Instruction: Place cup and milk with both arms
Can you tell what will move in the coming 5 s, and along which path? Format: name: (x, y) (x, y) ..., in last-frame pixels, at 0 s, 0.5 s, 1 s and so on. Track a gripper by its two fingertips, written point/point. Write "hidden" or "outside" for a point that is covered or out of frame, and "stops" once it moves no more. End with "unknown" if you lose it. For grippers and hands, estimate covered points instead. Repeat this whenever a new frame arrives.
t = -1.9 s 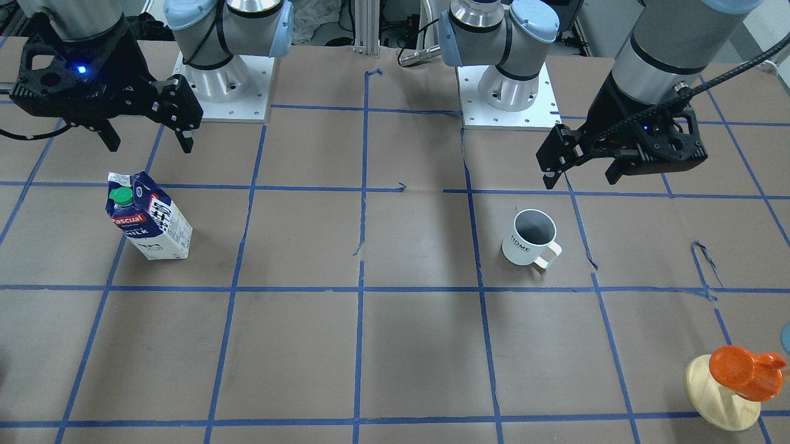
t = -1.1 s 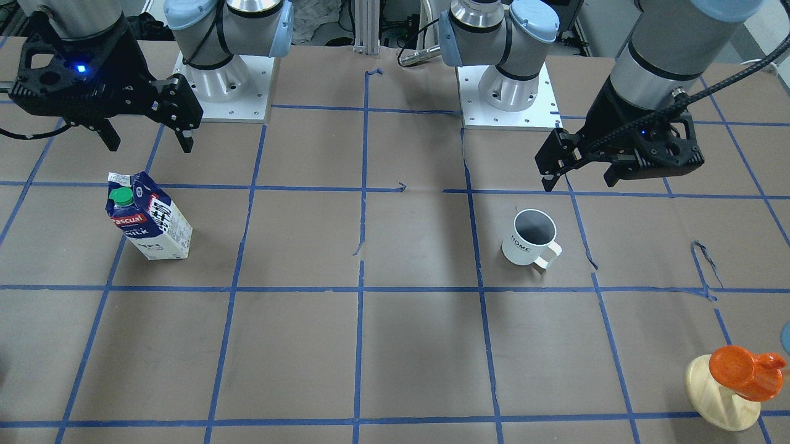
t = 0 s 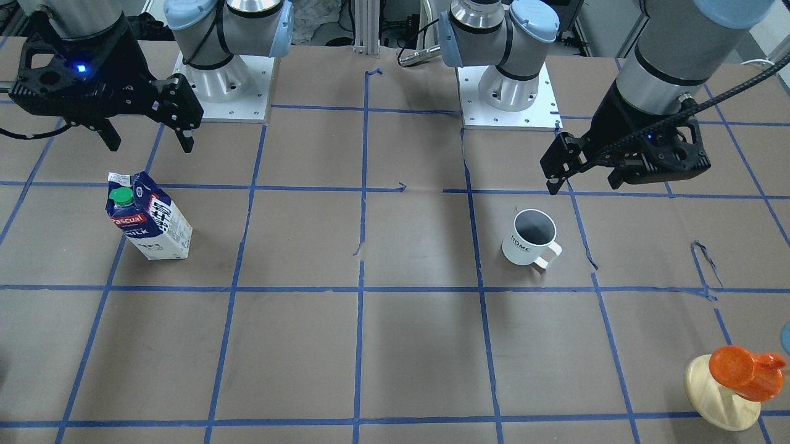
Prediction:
white mug: (531, 239) (531, 239) (531, 239) (531, 239) (531, 239) (531, 239) (530, 242) (528, 245) (527, 263) (527, 297) (472, 328)
robot's left gripper: (607, 185)/(552, 191) (599, 191)/(545, 196) (609, 196)/(561, 206) (593, 206)/(552, 217) (573, 214)/(535, 225) (567, 220)/(530, 231) (563, 227)/(529, 237) (541, 234)/(537, 235) (550, 248)/(548, 249) (545, 280)/(544, 282) (486, 308)/(484, 310)
robot's right gripper: (186, 148)/(118, 147) (184, 155)/(116, 153) (190, 177)/(125, 175) (186, 186)/(122, 184) (175, 183)/(106, 180) (172, 184)/(101, 182) (181, 185)/(110, 185) stops

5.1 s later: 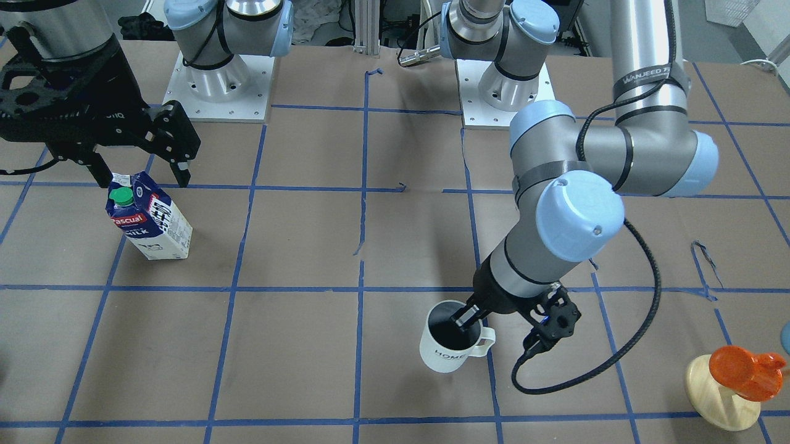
white mug: (452, 337) (400, 347) (365, 353) stops
robot's left gripper: (467, 318)/(465, 319) (404, 335)/(402, 337) (378, 335)/(376, 337) (377, 333)/(375, 334) (383, 327)/(377, 333) (391, 316)/(367, 342) (473, 304)/(429, 330) (566, 277)/(513, 295) (601, 246)/(545, 261) (594, 236)/(540, 250) (581, 224)/(526, 234)
robot's right gripper: (181, 182)/(110, 183) (182, 182)/(111, 183) (182, 182)/(111, 183) (184, 187)/(113, 187) (187, 208)/(120, 209) (163, 210)/(102, 217) (141, 203)/(85, 212) (153, 196)/(100, 207) (158, 198)/(110, 207) (143, 200)/(114, 205) (136, 204)/(113, 207)

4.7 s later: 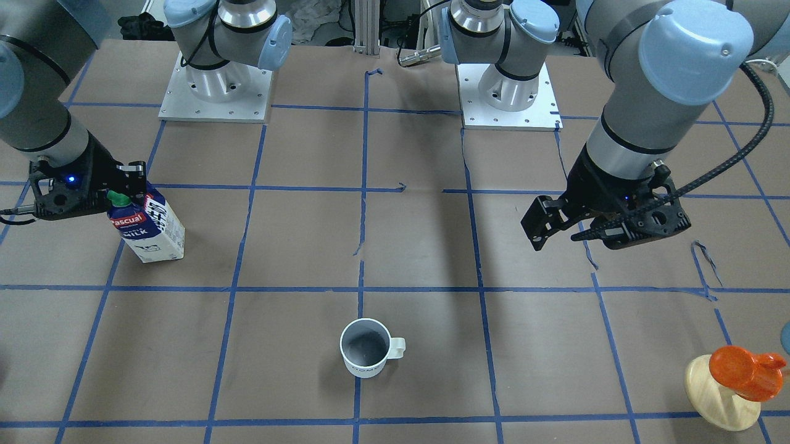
blue and white milk carton: (147, 222) (147, 238) (192, 279) (244, 323) (275, 350) stops
robot's left gripper: (591, 232)/(536, 245) (574, 213)/(520, 221) (576, 201)/(521, 207) (581, 201)/(527, 208) (580, 202)/(527, 209) (581, 202)/(527, 209) (583, 201)/(529, 207) (590, 199)/(535, 205) stops
robot's right gripper: (139, 201)/(115, 205) (137, 211)/(113, 213) (216, 253)/(189, 255) (284, 294)/(256, 296) (295, 316)/(266, 319) (295, 309)/(261, 312) (275, 250)/(234, 254) (256, 187)/(214, 193) (244, 176)/(181, 185) (240, 179)/(177, 187) (232, 182)/(167, 190)

